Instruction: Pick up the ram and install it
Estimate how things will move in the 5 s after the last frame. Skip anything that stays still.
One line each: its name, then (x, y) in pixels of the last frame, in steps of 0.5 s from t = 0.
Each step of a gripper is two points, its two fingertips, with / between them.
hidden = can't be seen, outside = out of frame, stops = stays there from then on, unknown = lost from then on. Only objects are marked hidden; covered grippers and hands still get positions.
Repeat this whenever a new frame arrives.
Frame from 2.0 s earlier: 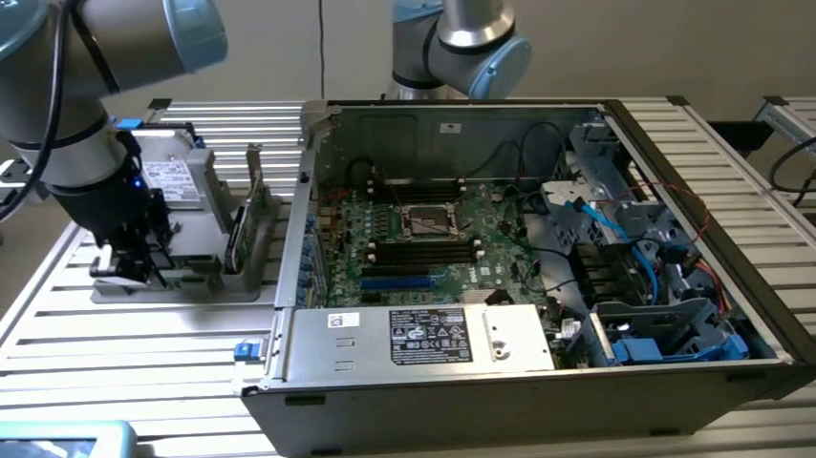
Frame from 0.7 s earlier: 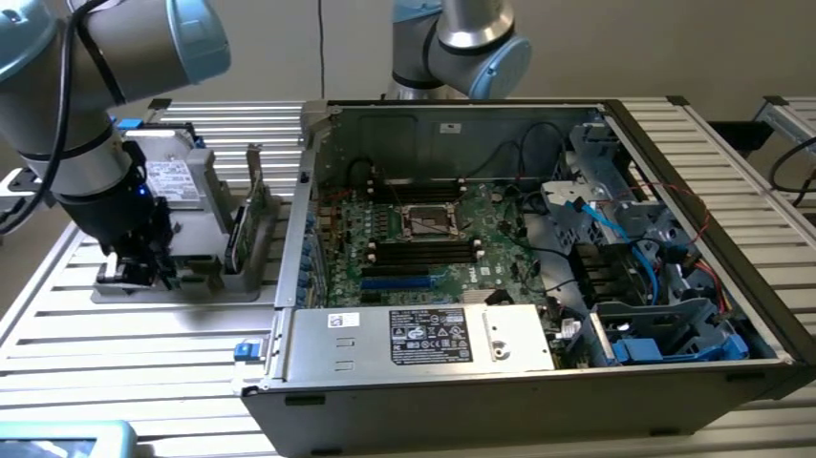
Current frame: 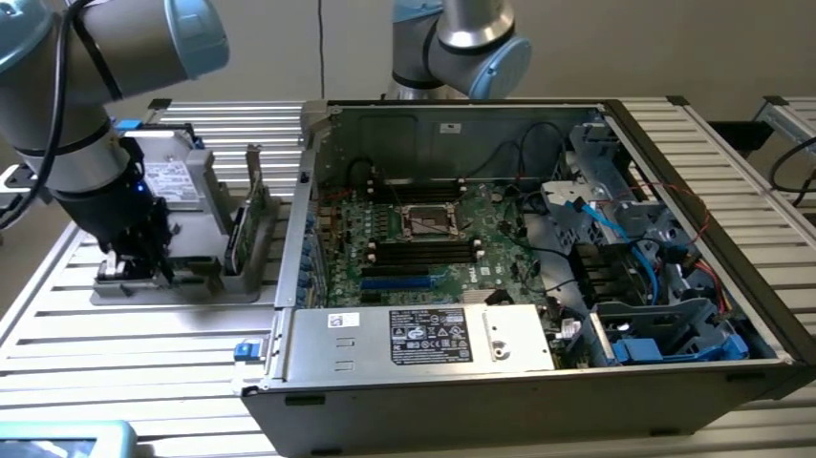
green RAM stick: (157, 281) (152, 273) (145, 264) (134, 252) (124, 240) (114, 228) (116, 216) (121, 203) (126, 188) (142, 183) (158, 178)
gripper: (164, 280)/(163, 281) (159, 272)/(159, 274) (152, 261)/(151, 263) (144, 250)/(143, 251) (136, 237)/(136, 239) (131, 225)/(130, 226) (135, 213)/(134, 214) (140, 199)/(140, 201) (148, 184)/(147, 185) (159, 171)/(159, 172) (179, 166)/(178, 167)

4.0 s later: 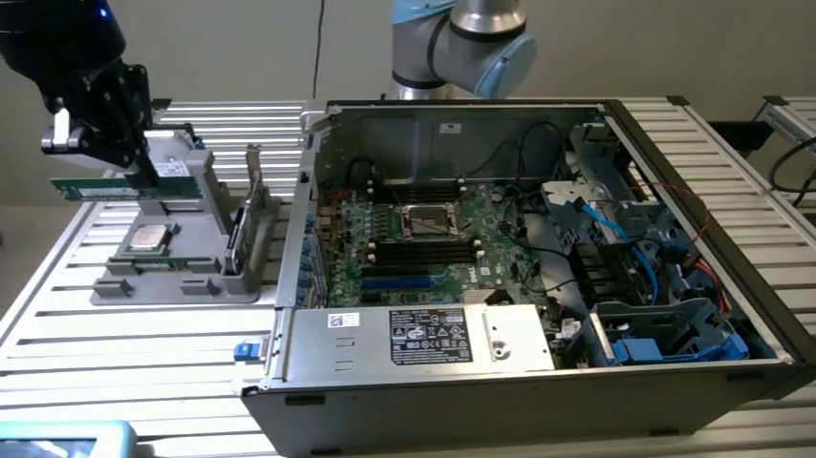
green RAM stick: (126, 188) (142, 183) (158, 178) (173, 173) (189, 167) (209, 165) (233, 163) (256, 162) (280, 161) (299, 160) (319, 160)
gripper: (148, 184)/(147, 185) (159, 171)/(159, 172) (179, 166)/(178, 167) (197, 163)/(196, 165) (212, 162)/(211, 164) (234, 160)/(233, 162) (259, 159)/(258, 160) (283, 158)/(283, 159) (306, 157)/(306, 158) (322, 157)/(321, 158) (341, 156)/(340, 158)

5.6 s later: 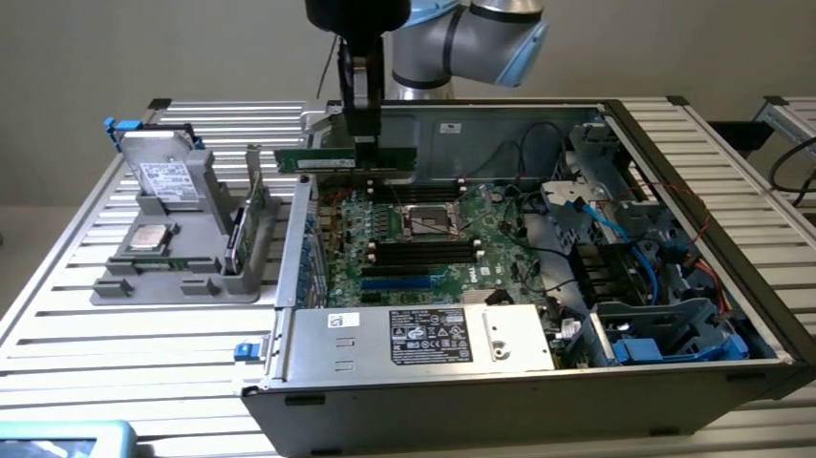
green RAM stick: (345, 159) (367, 159) (383, 157) (394, 154) (401, 149) (411, 148) (422, 148) (433, 148) (433, 152) stops
gripper: (369, 156)/(369, 157) (390, 155)/(390, 156) (407, 154)/(407, 155) (415, 149)/(415, 151) (421, 144)/(421, 145) (429, 140)/(430, 141) (441, 139)/(442, 140) (452, 144)/(452, 145) (452, 148)/(452, 150) stops

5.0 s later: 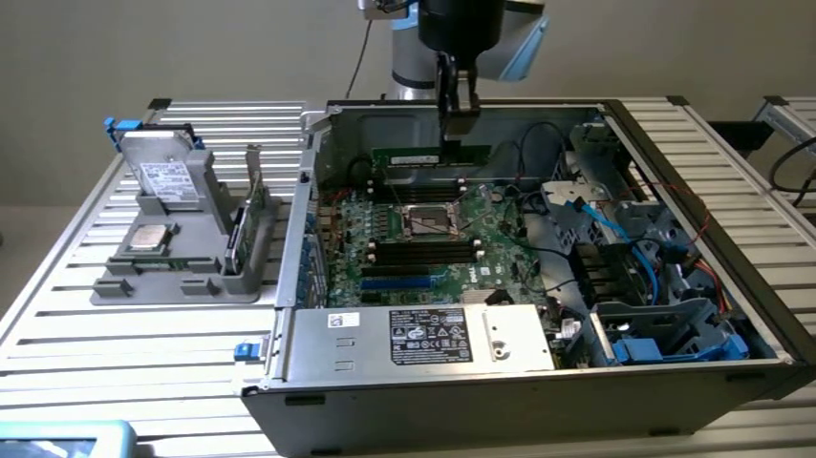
green RAM stick: (431, 156) (430, 159) (430, 164) (429, 171) (428, 178) (428, 183) (428, 188) (427, 194) (427, 199) (427, 202) (427, 205)
gripper: (449, 153)/(449, 154) (448, 155)/(448, 156) (447, 160)/(448, 161) (447, 166)/(447, 167) (446, 175)/(446, 176) (446, 180)/(446, 181) (445, 185)/(445, 186) (444, 191)/(444, 192) (443, 197)/(443, 198) stops

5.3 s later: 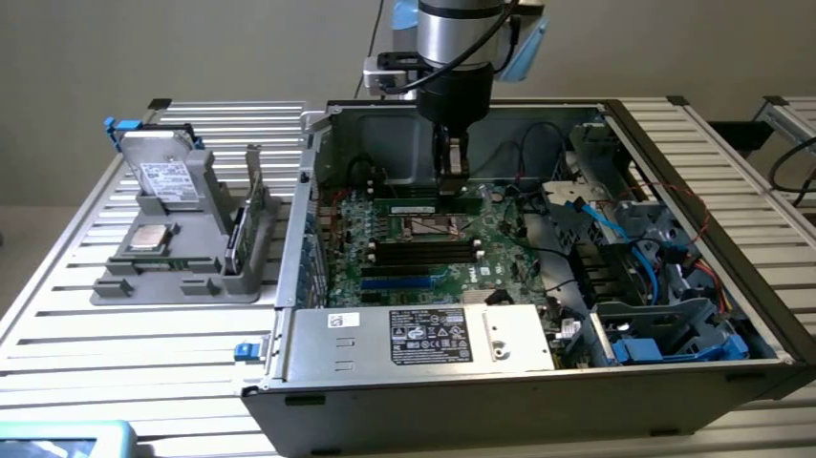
green RAM stick: (427, 207) (427, 208) (428, 211) (428, 214) (428, 219) (428, 224) (428, 228) (428, 232) stops
gripper: (444, 204)/(444, 205) (444, 204)/(444, 206) (444, 207)/(444, 208) (444, 212)/(444, 213) (445, 216)/(445, 217) (444, 221)/(445, 222) (444, 226)/(444, 227) (443, 230)/(443, 231) stops

